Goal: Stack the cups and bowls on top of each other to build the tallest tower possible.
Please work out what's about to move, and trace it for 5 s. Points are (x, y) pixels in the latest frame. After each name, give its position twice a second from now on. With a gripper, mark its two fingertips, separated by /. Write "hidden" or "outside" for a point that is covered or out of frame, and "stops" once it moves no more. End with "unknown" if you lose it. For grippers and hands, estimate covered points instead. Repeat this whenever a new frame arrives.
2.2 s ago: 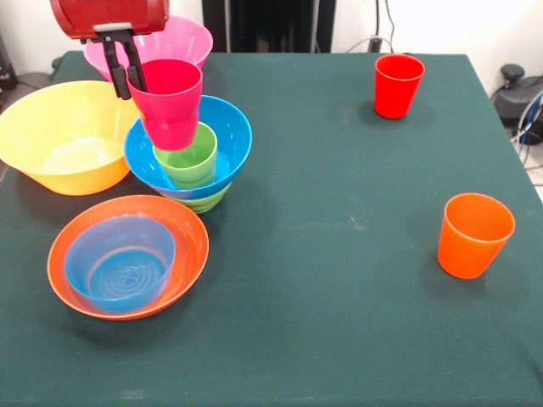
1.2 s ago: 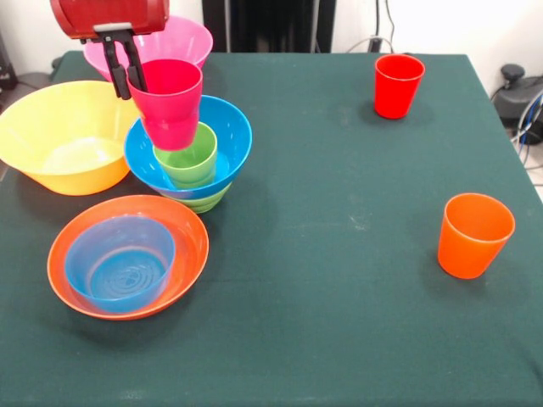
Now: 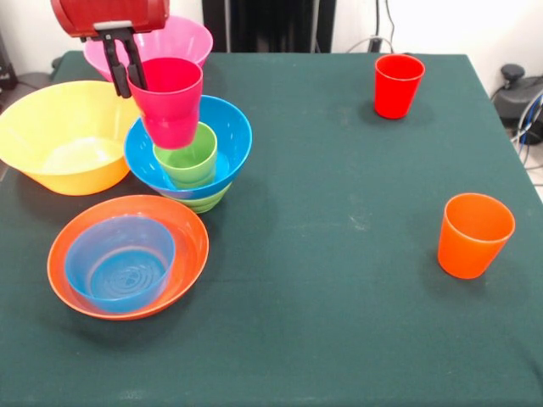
pink cup: (167, 101) (154, 92) (133, 85) (132, 84) (138, 83) (140, 81) (130, 78) (129, 76) (121, 76) (116, 79) (125, 87)
gripper: (138, 93)/(138, 93) (123, 82)/(123, 82) (103, 75)/(103, 75) (103, 74)/(103, 74) (108, 73)/(108, 73) (109, 71)/(109, 71) (100, 67)/(100, 67) (99, 66)/(99, 66) (93, 66)/(93, 66) (89, 71)/(89, 71) (98, 81)/(98, 81)

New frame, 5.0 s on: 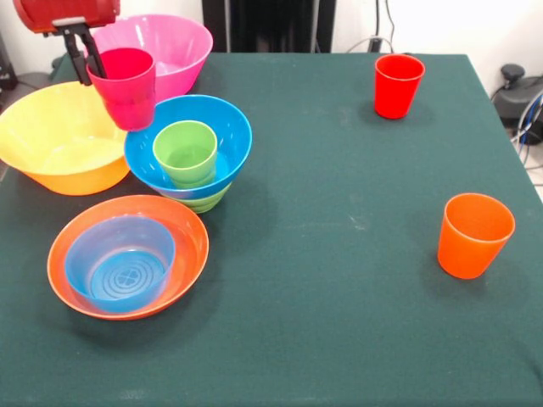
pink cup: (125, 87) (129, 91) (124, 90) (123, 88) (126, 69) (138, 62) (159, 75) (167, 84) (164, 87) (168, 91) (172, 92)
gripper: (98, 81)/(98, 81) (103, 85)/(103, 85) (97, 84)/(97, 84) (96, 82)/(96, 82) (99, 58)/(99, 58) (106, 47)/(106, 47) (135, 71)/(135, 71) (140, 82)/(140, 82) (137, 87)/(137, 87) (141, 91)/(141, 91) (145, 91)/(145, 91)

